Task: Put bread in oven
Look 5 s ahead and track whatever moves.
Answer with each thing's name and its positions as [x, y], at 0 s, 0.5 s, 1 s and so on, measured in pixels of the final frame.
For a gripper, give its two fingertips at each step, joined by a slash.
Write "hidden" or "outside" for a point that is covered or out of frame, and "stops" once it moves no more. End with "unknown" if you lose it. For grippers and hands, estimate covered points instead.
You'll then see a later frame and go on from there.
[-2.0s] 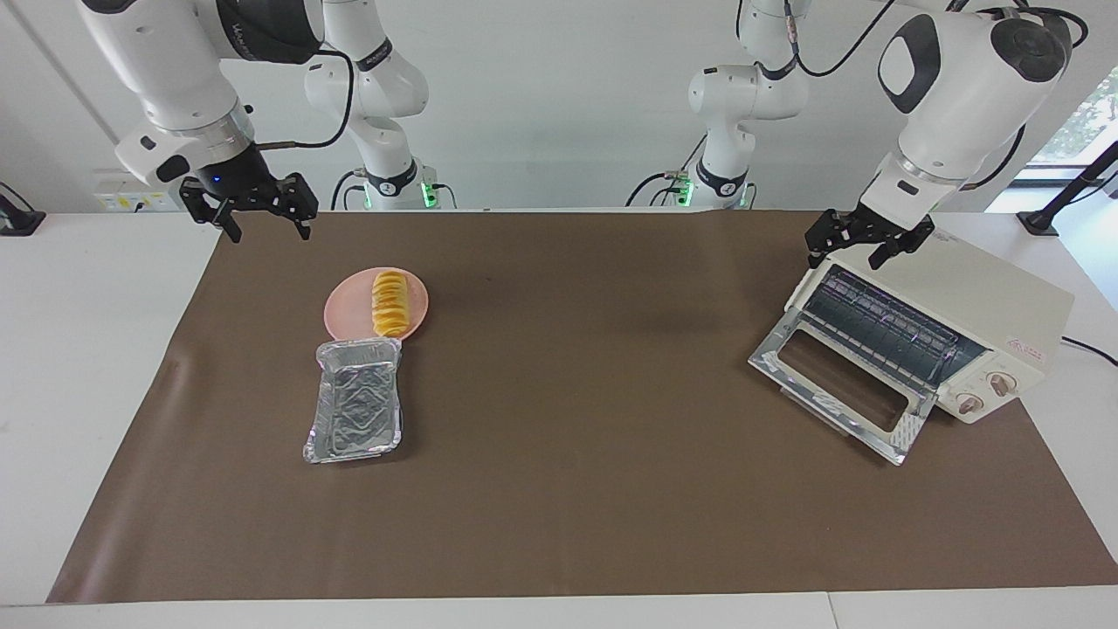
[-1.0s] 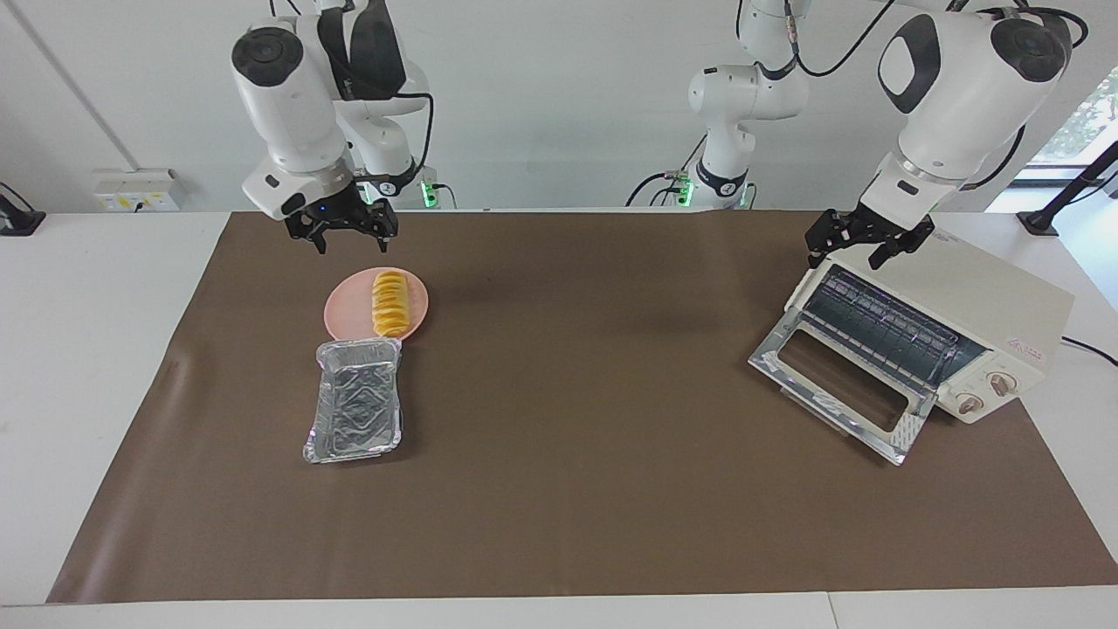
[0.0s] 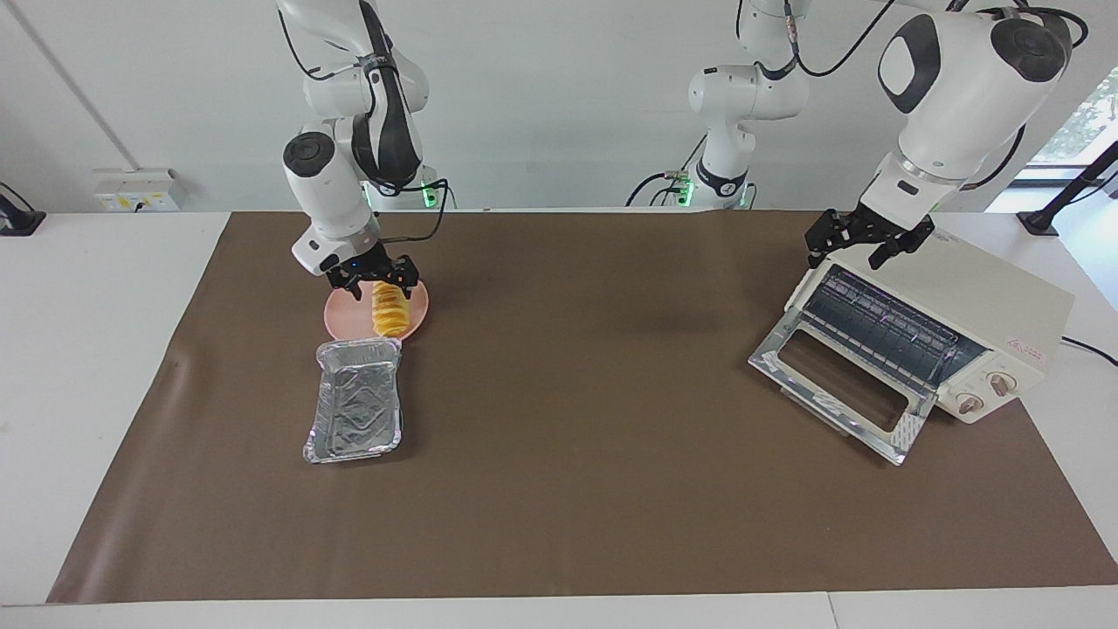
yellow ridged bread: [390, 304] [390, 304] [390, 304] [390, 305] [388, 297] [366, 302] [355, 359] [356, 381] [356, 397] stops
robot's right gripper: [360, 298]/[406, 296] [356, 305]/[401, 304] [363, 304]/[407, 302] [379, 306]/[405, 305] [389, 294]/[396, 293] [368, 278]/[373, 277] [354, 361]/[359, 360] [353, 380]/[358, 380] [354, 390]/[359, 390] [344, 392]/[372, 389] [306, 394]/[357, 388]

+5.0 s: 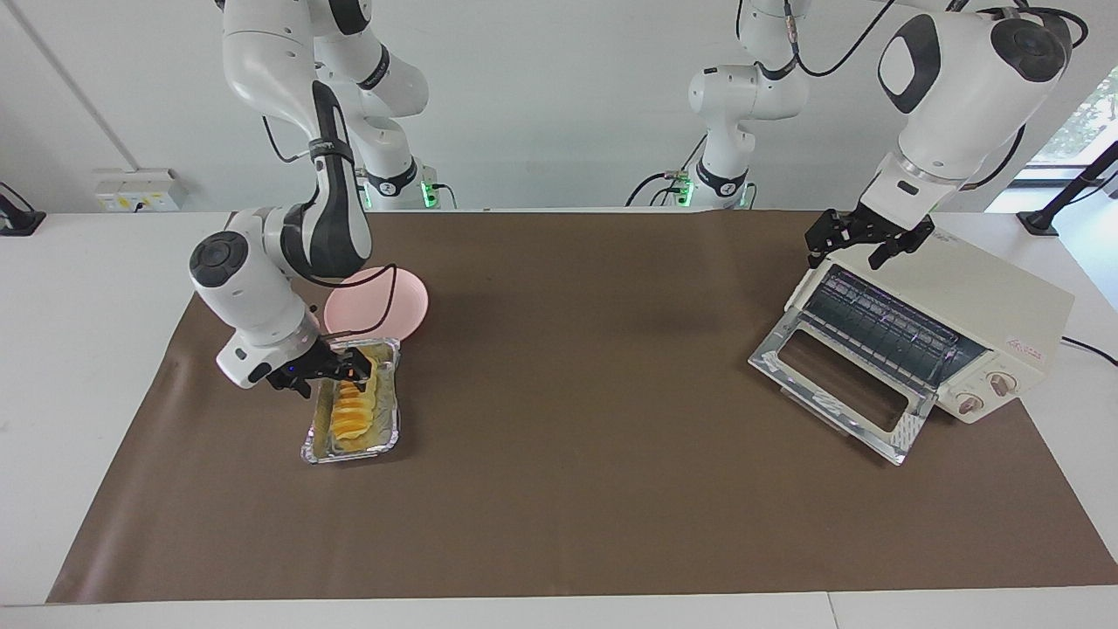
yellow ridged bread: [353, 400] [354, 398] [352, 397] [349, 398] [363, 398] [442, 386] [551, 380] [580, 390] [576, 397] stops
aluminium foil tray: [353, 400] [353, 400] [353, 399] [351, 400] [367, 401] [452, 387] [566, 375] [594, 386] [587, 397] stops
robot's right gripper: [309, 394]/[361, 388] [287, 388]/[335, 383] [297, 389]/[327, 386] [314, 391]/[315, 390] [321, 395]/[322, 395] [401, 379]/[402, 379] [523, 364]/[524, 364] [550, 376]/[550, 376] [547, 384]/[547, 384] [542, 385]/[556, 385] [477, 359]/[531, 361]

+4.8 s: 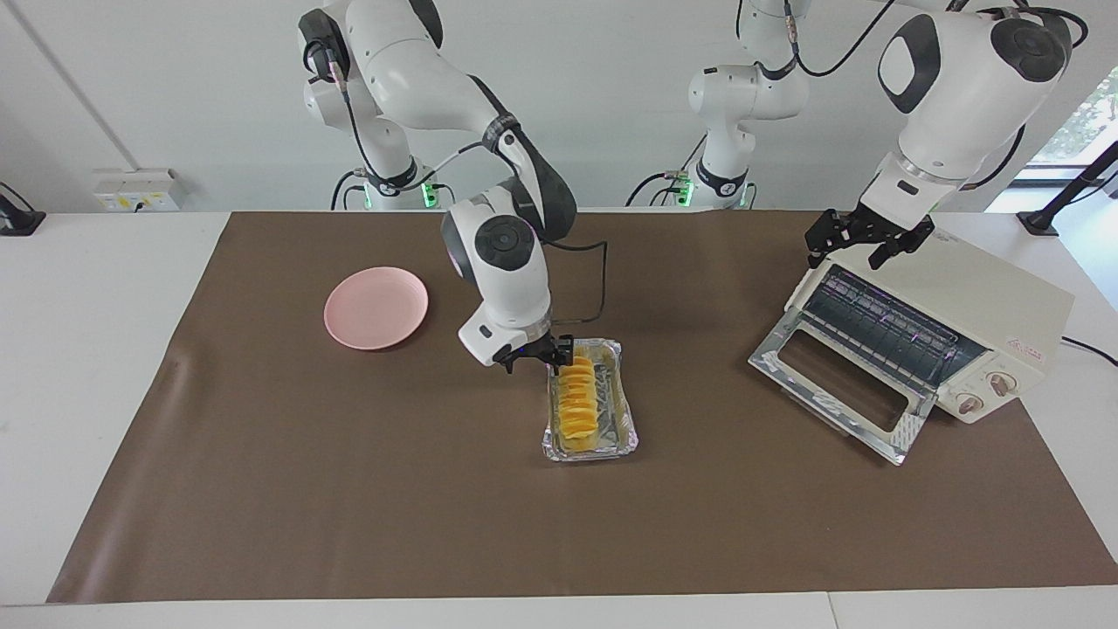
robot's left gripper: [817, 264]/[874, 264] [817, 264]/[873, 264] [808, 263]/[864, 263] [794, 264]/[850, 263] [717, 318]/[774, 311] [606, 368]/[660, 358] [543, 398]/[593, 385] [524, 393]/[565, 384] [527, 395]/[559, 388] stops
robot's right gripper: [512, 371]/[552, 372] [395, 309]/[454, 308] [264, 251]/[326, 249] [266, 254]/[327, 255] [264, 254]/[326, 255] stops

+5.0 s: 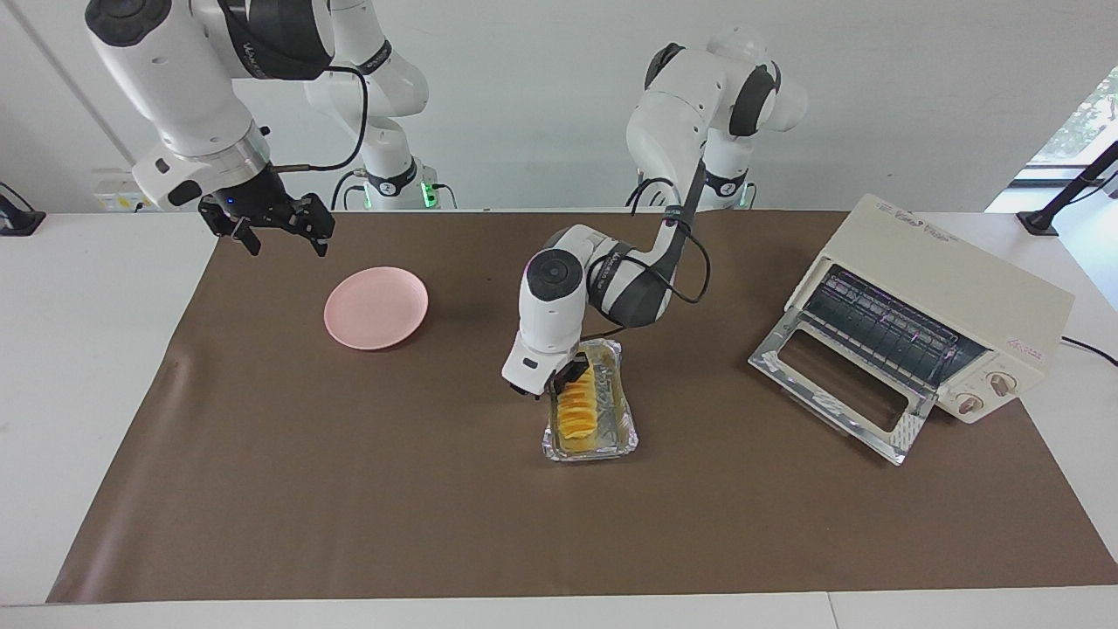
yellow ridged bread: [576, 400] [577, 400] [584, 398] [670, 382] [753, 369] [816, 363] [842, 356] [858, 351] [869, 345] [877, 338] [879, 334]
aluminium foil tray: [587, 400] [587, 400] [596, 396] [683, 380] [766, 366] [826, 360] [852, 353] [867, 348] [877, 343] [883, 337] [884, 334]
robot's left gripper: [535, 397]/[555, 392] [539, 398]/[556, 394] [552, 398]/[553, 397] [613, 392]/[614, 392] [732, 380]/[732, 379] [795, 386]/[796, 385] [825, 376]/[825, 375] [837, 368]/[837, 367] [856, 363]/[856, 362] [863, 357]/[864, 357] [861, 354]/[862, 353]

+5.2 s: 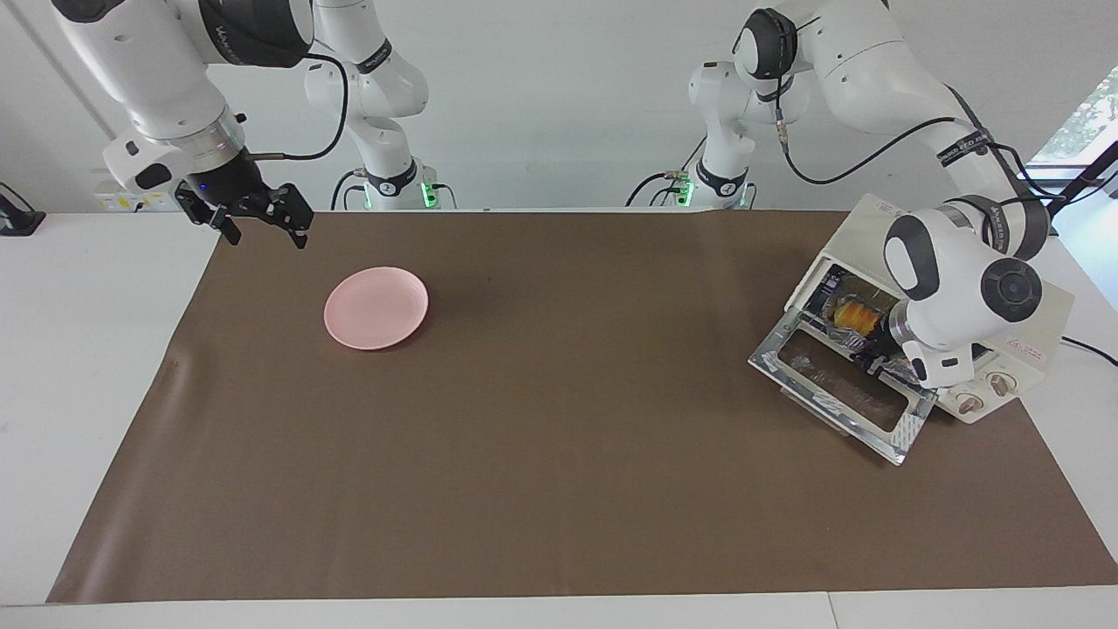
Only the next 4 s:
robot's left gripper: [858, 359]/[864, 347] [851, 375]/[877, 337] [849, 377]/[885, 344] [858, 338]/[905, 312] [867, 265]/[920, 253] [869, 227]/[921, 220] [862, 231]/[915, 228] [848, 227]/[903, 227] [838, 229]/[895, 230]

